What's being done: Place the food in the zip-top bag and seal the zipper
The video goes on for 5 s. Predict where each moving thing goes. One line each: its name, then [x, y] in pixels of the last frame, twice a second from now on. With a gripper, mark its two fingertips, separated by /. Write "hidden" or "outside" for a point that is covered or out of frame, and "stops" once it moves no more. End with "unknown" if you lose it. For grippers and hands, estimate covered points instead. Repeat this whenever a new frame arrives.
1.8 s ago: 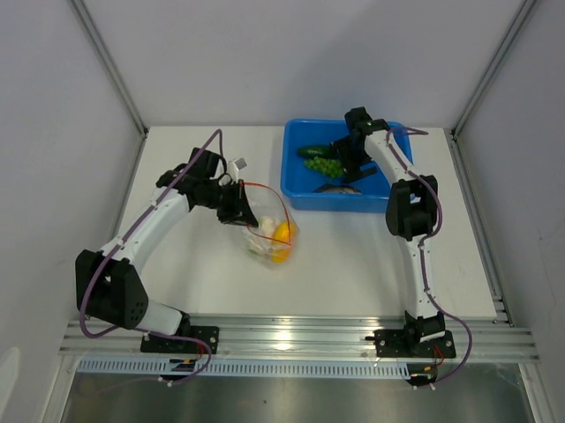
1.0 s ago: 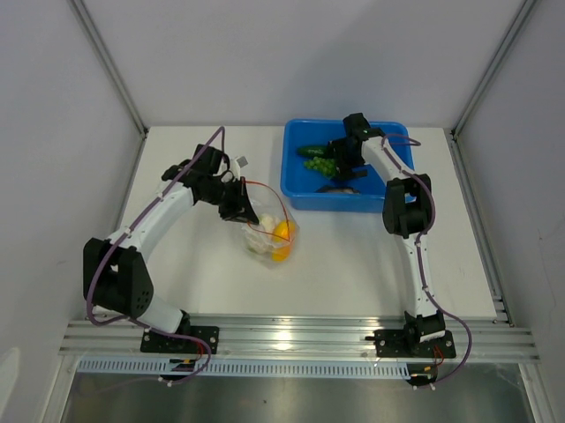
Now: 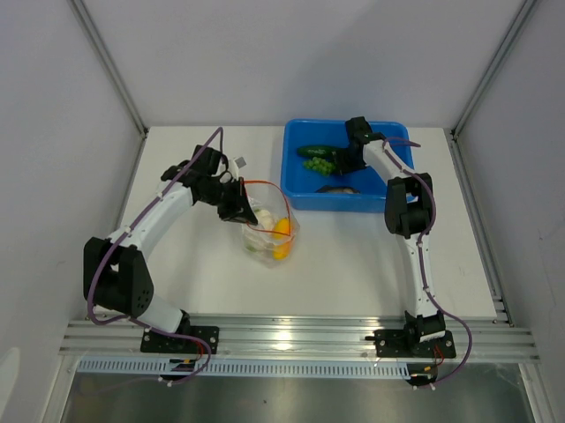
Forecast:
bunch of green grapes: [321, 166] [321, 169] [321, 159] [320, 151] [295, 160] [274, 185] [267, 203] [264, 215] [263, 221] stops
robot's right gripper: [330, 166]/[333, 174] [331, 168]/[334, 174] [329, 148]/[334, 154] [325, 140]/[331, 144] [296, 145]/[304, 145] [271, 168]/[279, 164] [262, 202]/[269, 196] [261, 212]/[274, 202] [258, 209]/[284, 191] [290, 158]/[319, 141] [314, 158]/[336, 138]

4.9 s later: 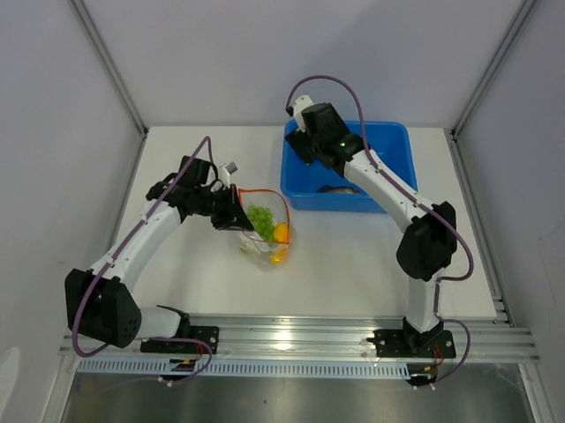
robot's left gripper: [253, 228]/[253, 228] [252, 230]/[252, 230] [251, 232]/[251, 232] [253, 234]/[253, 234] [253, 236]/[253, 236] [255, 240]/[255, 240] [255, 241]/[255, 241] [256, 244]/[256, 244] [257, 244]/[257, 244] [258, 250]/[258, 250] [258, 251]/[258, 251]
robot's right gripper: [310, 151]/[336, 132] [311, 167]/[329, 146] [319, 172]/[332, 152] [318, 171]/[330, 151] [316, 164]/[329, 145] [321, 156]/[326, 148] [324, 161]/[325, 159] [325, 163]/[328, 159] [315, 156]/[328, 139] stops

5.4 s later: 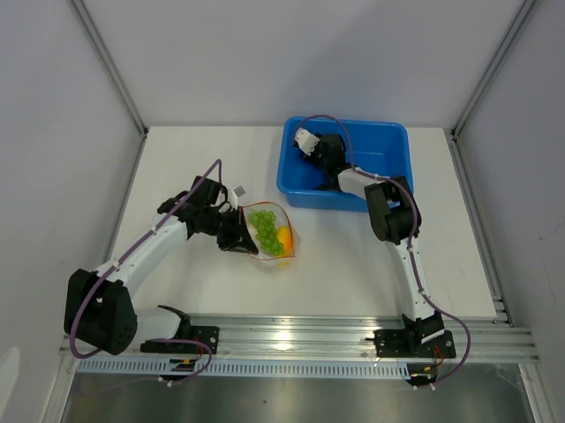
dark green cucumber: hidden hidden hidden [311, 143] [313, 171] [303, 190] [293, 213] [281, 225] [277, 231] [264, 228] [264, 230]
robot's right gripper: [317, 156]/[325, 145] [319, 164]/[325, 154] [319, 149]/[328, 140] [308, 151]/[320, 145] [308, 176]/[321, 174] [300, 195]/[311, 195] [290, 216]/[301, 217] [276, 228]/[287, 228] [271, 234]/[283, 233] [258, 231]/[269, 227] [263, 232]/[276, 225]

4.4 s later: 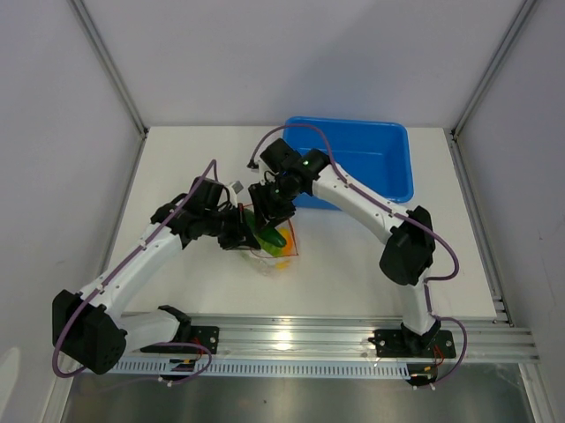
clear zip-top bag with orange zipper: [270, 238] [270, 238] [269, 238] [265, 243] [263, 248] [263, 250] [271, 253] [278, 256] [274, 257] stops
bunch of green grapes: [267, 234] [267, 234] [267, 233] [264, 235] [262, 239] [261, 241] [271, 245] [278, 249] [273, 250] [268, 250] [268, 252]
dark green cucumber: [264, 228] [264, 230] [264, 232] [261, 238] [258, 244] [258, 247] [266, 253] [272, 259] [266, 261] [262, 265] [262, 266]
yellow-orange fruit: [283, 249] [283, 249] [283, 249] [279, 255] [277, 260] [275, 262] [281, 274] [285, 284] [286, 281] stops
white cauliflower: [260, 250] [260, 251] [260, 251] [257, 257] [257, 261] [257, 263] hidden hidden hidden hidden hidden
robot's left gripper: [260, 247]/[260, 247] [261, 246]/[261, 246] [260, 246]/[260, 246] [256, 249]/[256, 249] [251, 257]/[251, 257] [250, 259]/[250, 259] [252, 253]/[252, 253] [267, 246]/[267, 246] [256, 245]/[264, 245] [250, 253]/[268, 253] [251, 252]/[270, 251]
robot's right gripper: [258, 231]/[269, 227] [263, 235]/[275, 228] [264, 218]/[290, 202] [269, 199]/[294, 188] [270, 213]/[284, 205] [280, 236]/[280, 236] [294, 246]/[294, 246] [285, 245]/[285, 245] [279, 240]/[279, 240] [272, 239]/[272, 239] [266, 241]/[266, 241]

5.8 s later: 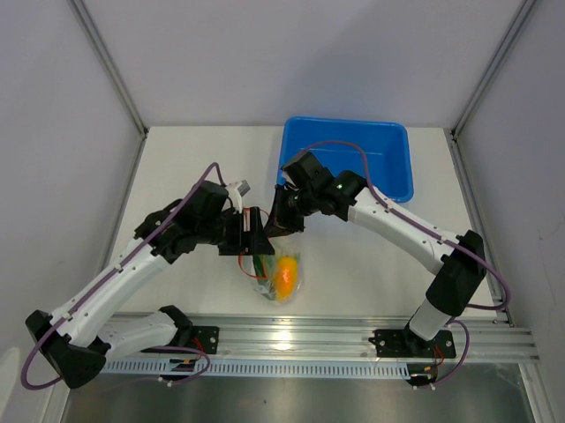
clear zip-top bag with orange zipper: [274, 260] [277, 259] [277, 260] [275, 268] [276, 282] [281, 285] [282, 286] [284, 286] [288, 284] stops
bunch of green grapes: [270, 253] [274, 254] [274, 253] [273, 261] [276, 276] [281, 279] [282, 279] [284, 279] [284, 277] [281, 277] [277, 279]
dark green cucumber: [262, 267] [269, 268] [272, 266] [271, 270] [272, 280] [278, 283] [279, 284] [279, 286] [279, 288] stops
yellow-orange fruit: [285, 278] [291, 276] [291, 278] [287, 287] [285, 304] [288, 309] [289, 310] [290, 310] [294, 305] [300, 299] [302, 296]
robot's left gripper: [252, 252]/[274, 251] [261, 255]/[270, 255] [265, 255]/[265, 255] [264, 259]/[264, 259] [271, 271]/[271, 271] [277, 273]/[277, 273] [276, 275]/[276, 275] [271, 270]/[279, 277] [276, 256]/[294, 268] [279, 252]/[307, 260] [283, 249]/[315, 252]
robot's right gripper: [262, 236]/[262, 236] [263, 236]/[265, 237] [263, 231]/[278, 236] [279, 221]/[308, 221] [293, 216]/[318, 219] [293, 232]/[310, 233] [288, 248]/[299, 247] [292, 247]/[292, 247] [288, 244]/[288, 244] [287, 239]/[287, 239] [286, 238]/[286, 238]

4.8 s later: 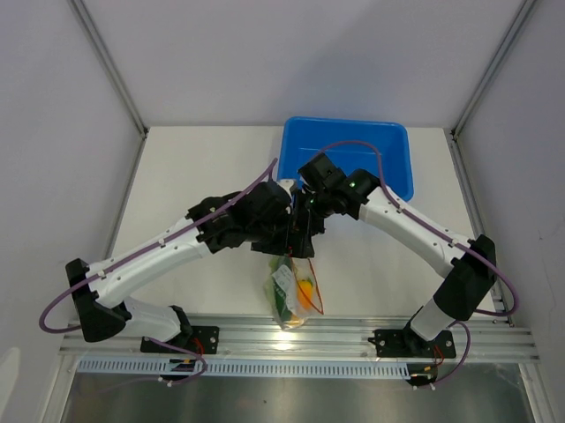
dark green cucumber: [282, 292] [282, 290] [292, 289] [293, 289] [295, 285] [296, 282] [294, 283] [295, 283] [295, 283] [289, 285] [280, 287]
yellow-orange fruit: [305, 295] [299, 296] [307, 295] [307, 296] [308, 295] [308, 293] [307, 293] [308, 293] [307, 294] [302, 296] [292, 300]
robot's left gripper: [281, 249]/[312, 253] [286, 251]/[316, 252] [305, 254]/[311, 254] [305, 256]/[311, 256] [293, 266]/[293, 266] [279, 272]/[279, 272] [276, 275]/[276, 275] [275, 276]/[275, 276] [275, 276]/[275, 276] [281, 269]/[281, 269] [271, 263]/[291, 269]
robot's right gripper: [286, 239]/[286, 239] [286, 236]/[286, 236] [287, 234]/[287, 234] [288, 236]/[288, 236] [285, 233]/[293, 237] [280, 222]/[310, 228] [287, 224]/[311, 225] [278, 238]/[290, 237] [282, 246]/[282, 246] [279, 241]/[279, 241] [275, 242]/[275, 242]

